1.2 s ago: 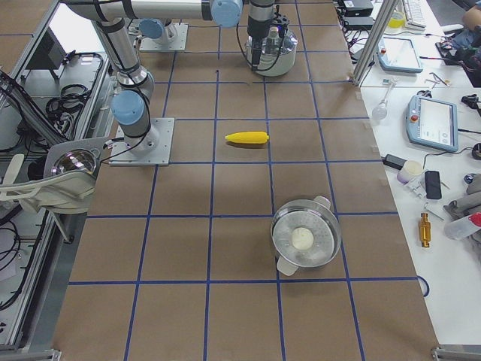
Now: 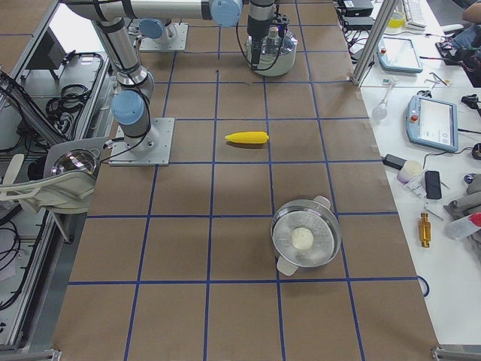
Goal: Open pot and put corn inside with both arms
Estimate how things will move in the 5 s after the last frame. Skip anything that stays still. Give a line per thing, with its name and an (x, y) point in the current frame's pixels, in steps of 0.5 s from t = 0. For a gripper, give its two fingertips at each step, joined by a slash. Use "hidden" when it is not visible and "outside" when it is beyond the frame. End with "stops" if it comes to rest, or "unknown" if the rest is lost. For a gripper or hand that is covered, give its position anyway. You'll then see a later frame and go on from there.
glass pot lid: (272, 39) (272, 39) (272, 39) (272, 39) (272, 39) (272, 39) (272, 39) (272, 39) (273, 25) (272, 8) (269, 7)
robot's left gripper: outside outside outside outside/(274, 1) (276, 20)/(279, 30) (277, 27)/(279, 37) (275, 27)/(277, 36) (275, 29)/(276, 35) (275, 7)/(277, 12) outside (271, 0)/(272, 4)
robot's right gripper: (255, 55)/(254, 70) (255, 54)/(254, 69) (254, 54)/(253, 69) (255, 54)/(254, 68) (260, 57)/(259, 72) (268, 73)/(265, 89) (267, 97)/(263, 112) (257, 114)/(256, 129) (256, 121)/(259, 136) (255, 128)/(257, 144) (254, 131)/(255, 146)

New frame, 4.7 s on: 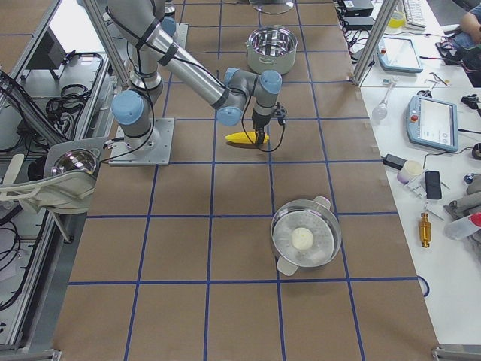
yellow corn cob: (247, 138) (251, 137) (254, 136) (261, 115) (271, 75) (281, 37) (276, 34) (275, 41) (273, 49) stops
glass pot lid: (271, 2) (268, 9) (264, 16) (262, 21) stops
robot's left gripper: outside (268, 4)/(269, 9) (265, 10)/(266, 15) (264, 13)/(265, 17) (264, 14)/(265, 18) (264, 15)/(264, 19) (265, 11)/(265, 18) outside/(272, 5) outside outside outside
robot's right gripper: (254, 129)/(256, 145) (254, 132)/(255, 147) (260, 136)/(261, 143) (275, 118)/(275, 126) (287, 72)/(286, 77) (289, 40)/(288, 45) (285, 35)/(284, 40) (280, 32)/(282, 40) (278, 27)/(281, 39) (278, 37)/(280, 50) (269, 54)/(270, 68)

